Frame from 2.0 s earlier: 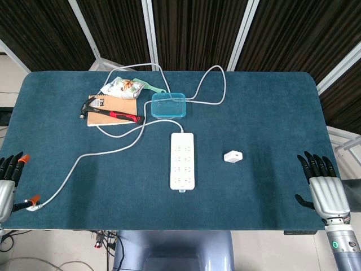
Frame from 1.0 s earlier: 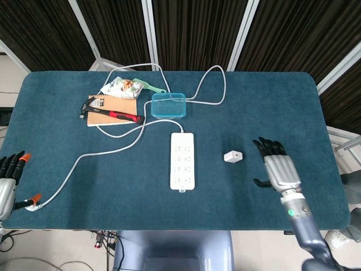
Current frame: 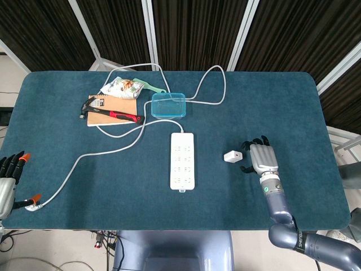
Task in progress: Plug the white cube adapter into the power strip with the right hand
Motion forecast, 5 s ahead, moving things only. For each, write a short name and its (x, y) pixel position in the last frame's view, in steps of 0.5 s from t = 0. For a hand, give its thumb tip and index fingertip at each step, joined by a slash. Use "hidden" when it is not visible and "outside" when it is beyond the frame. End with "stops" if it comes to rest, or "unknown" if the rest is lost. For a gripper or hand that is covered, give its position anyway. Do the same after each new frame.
white cube adapter: (233, 156) (233, 156) (233, 156) (234, 156) (221, 155) (207, 152) hidden hidden hidden hidden hidden
right robot hand: (241, 167)/(241, 148) (236, 164)/(237, 148) (235, 162)/(236, 150) (234, 161)/(236, 150) (222, 159)/(222, 148) (210, 157)/(208, 147) (198, 158)/(197, 148) (195, 159)/(194, 149) (191, 160)/(191, 150) (190, 161)/(189, 151) (189, 161)/(188, 152)

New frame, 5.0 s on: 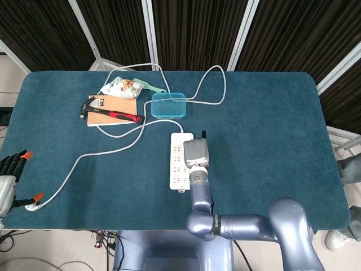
right robot hand: (189, 161)/(188, 152) (189, 161)/(188, 152) (186, 158)/(183, 143) (187, 157)/(182, 137) (176, 145)/(181, 143) (175, 155)/(173, 141) (178, 160)/(176, 142) (177, 160)/(175, 143) (178, 161)/(175, 142) (180, 162)/(174, 143) (177, 161)/(174, 142)

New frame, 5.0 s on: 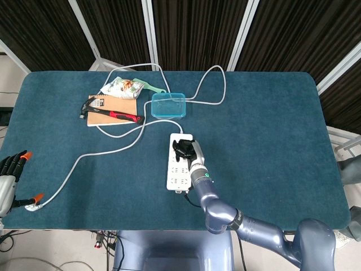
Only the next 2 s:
right robot hand: (178, 161)/(174, 142) (173, 160)/(171, 143) (173, 156)/(171, 141) (199, 153)/(200, 131) (239, 160)/(243, 122)

